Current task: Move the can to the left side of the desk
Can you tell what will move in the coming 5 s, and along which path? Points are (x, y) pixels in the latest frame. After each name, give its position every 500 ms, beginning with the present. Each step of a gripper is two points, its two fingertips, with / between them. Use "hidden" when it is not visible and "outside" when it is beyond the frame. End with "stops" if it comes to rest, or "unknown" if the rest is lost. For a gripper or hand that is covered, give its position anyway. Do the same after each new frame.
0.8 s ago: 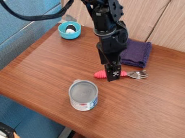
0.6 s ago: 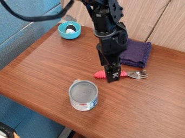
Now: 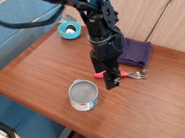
small tin can with grey lid: (84, 95) (84, 95) (84, 95) (84, 95) (84, 95) (86, 90) (86, 82) (81, 71) (76, 60) (74, 54) (74, 52)
black robot gripper: (109, 89)/(98, 72) (101, 113)/(80, 93) (91, 124)/(69, 107) (81, 135)/(57, 122) (92, 125)/(68, 114) (91, 114)/(69, 107) (89, 102)/(69, 97) (85, 89)/(66, 87) (79, 77)/(61, 76) (77, 69)/(59, 68) (78, 65)/(60, 63)

